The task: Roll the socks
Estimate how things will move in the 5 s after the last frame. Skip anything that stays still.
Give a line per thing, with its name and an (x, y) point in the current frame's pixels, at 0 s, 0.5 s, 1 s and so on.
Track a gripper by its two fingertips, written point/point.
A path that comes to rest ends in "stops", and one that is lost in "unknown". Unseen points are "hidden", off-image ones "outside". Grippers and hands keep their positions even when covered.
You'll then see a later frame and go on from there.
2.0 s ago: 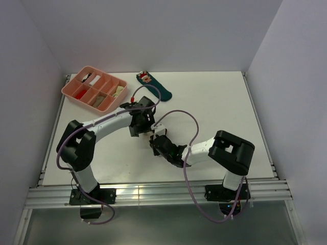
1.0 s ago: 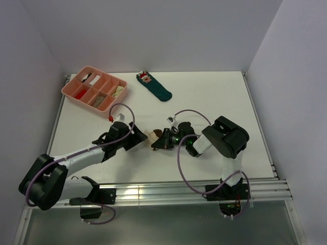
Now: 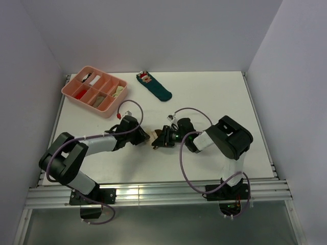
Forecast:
beige and brown sock: (154, 137) (153, 136) (153, 136) (153, 136) (152, 137) (150, 138) (148, 140) (147, 141) (147, 142) hidden hidden
robot's left gripper: (145, 139)/(148, 137) (145, 135)/(149, 134) (146, 135)/(149, 134) (146, 135)/(149, 134) (140, 133)/(154, 131) (131, 122)/(144, 115) (133, 142)/(142, 135) (138, 142)/(146, 136) (139, 139)/(144, 136) stops
robot's right gripper: (152, 144)/(154, 145) (158, 140)/(165, 138) (146, 145)/(154, 140) (147, 143)/(152, 140) (152, 143)/(152, 143) (151, 144)/(151, 144) (150, 145)/(150, 145) (149, 146)/(149, 146) (150, 142)/(154, 142) (143, 141)/(150, 134) (144, 148)/(151, 140)

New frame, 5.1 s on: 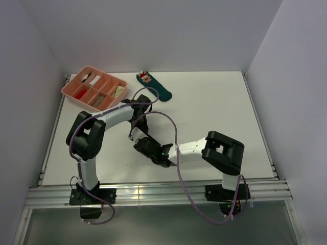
beige and brown sock: hidden hidden (148, 138) (148, 139) (149, 141) (151, 141) (152, 140) (147, 130) (131, 109) (115, 99) (107, 101)
robot's left gripper: (140, 137)/(145, 136) (135, 131)/(148, 128) (127, 131)/(137, 123) (135, 143)/(143, 134) (144, 144)/(151, 136) (145, 142)/(152, 134) (149, 138)/(153, 134) (151, 134)/(152, 132) (133, 99)/(135, 99) (104, 85)/(107, 85) (107, 94)/(110, 94)
robot's right gripper: (145, 147)/(150, 142) (147, 144)/(147, 144) (150, 143)/(151, 142) (151, 143)/(152, 143) (151, 144)/(152, 144) (152, 144)/(153, 144) (153, 142)/(154, 142) (156, 142)/(162, 143) (176, 122)/(189, 121) (191, 112)/(208, 112) (191, 114)/(208, 115)

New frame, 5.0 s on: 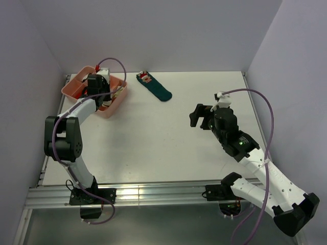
robot's left gripper: (107, 94)/(110, 95) (105, 101)/(108, 102) (108, 104)/(110, 104) (108, 104)/(111, 105) (107, 104)/(112, 104) (107, 104)/(111, 104) (107, 103)/(113, 104) (107, 103)/(113, 103) (107, 104)/(112, 104) (107, 103)/(111, 103) (110, 105)/(116, 106)
robot's right gripper: (191, 114)/(208, 115) (191, 115)/(209, 116) (191, 115)/(208, 115) (190, 116)/(207, 116) (189, 116)/(206, 116) (188, 116)/(205, 116) (187, 117)/(203, 117) (185, 115)/(202, 115) stops

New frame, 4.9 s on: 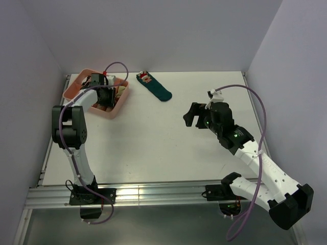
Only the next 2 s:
robot's left gripper: (111, 105)/(115, 106) (106, 104)/(114, 105) (93, 86)/(104, 85) (35, 77)/(57, 68) outside/(10, 100)
robot's right gripper: (185, 116)/(200, 116) (184, 117)/(199, 117) (188, 111)/(205, 112) (244, 93)/(265, 98) (269, 99)/(291, 106)

